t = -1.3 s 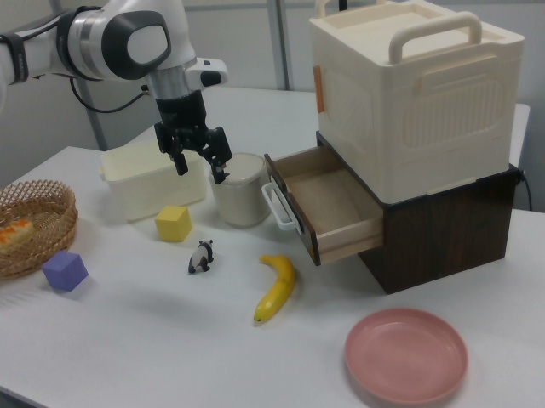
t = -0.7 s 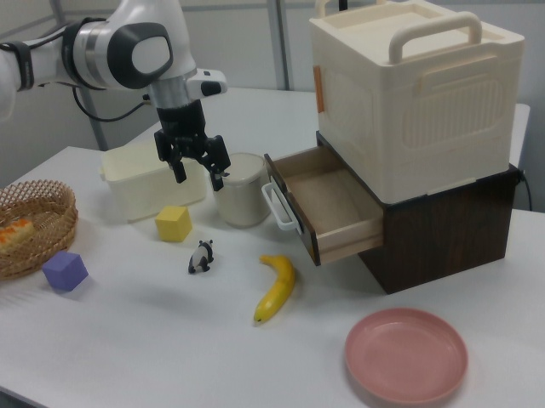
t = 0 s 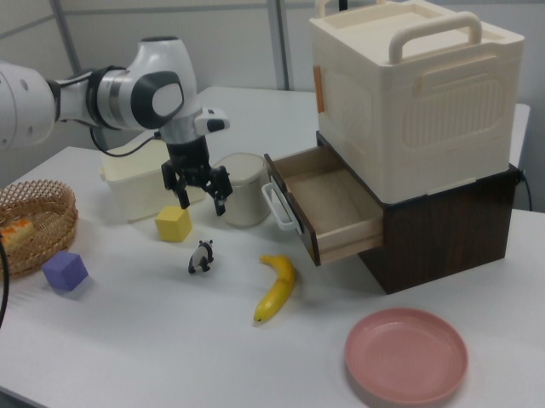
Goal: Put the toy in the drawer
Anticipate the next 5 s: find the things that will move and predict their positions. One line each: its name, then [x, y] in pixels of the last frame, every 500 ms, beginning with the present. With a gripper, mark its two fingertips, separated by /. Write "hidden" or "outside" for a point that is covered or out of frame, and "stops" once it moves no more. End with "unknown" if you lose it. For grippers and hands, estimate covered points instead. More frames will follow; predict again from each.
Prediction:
toy panda: [201, 257] [201, 257] [210, 241] [236, 192] [262, 144] [283, 143] [300, 169] [318, 195] [321, 200] stops
gripper: [222, 213]/[189, 207] [212, 249]/[180, 244] [213, 260]/[195, 257] [211, 229]/[197, 227] [260, 142]/[245, 139] [334, 156]/[319, 153] [339, 194]/[323, 190] [346, 197]/[314, 189] [335, 136]/[301, 129] [258, 154]/[224, 147] [222, 184]/[187, 177]

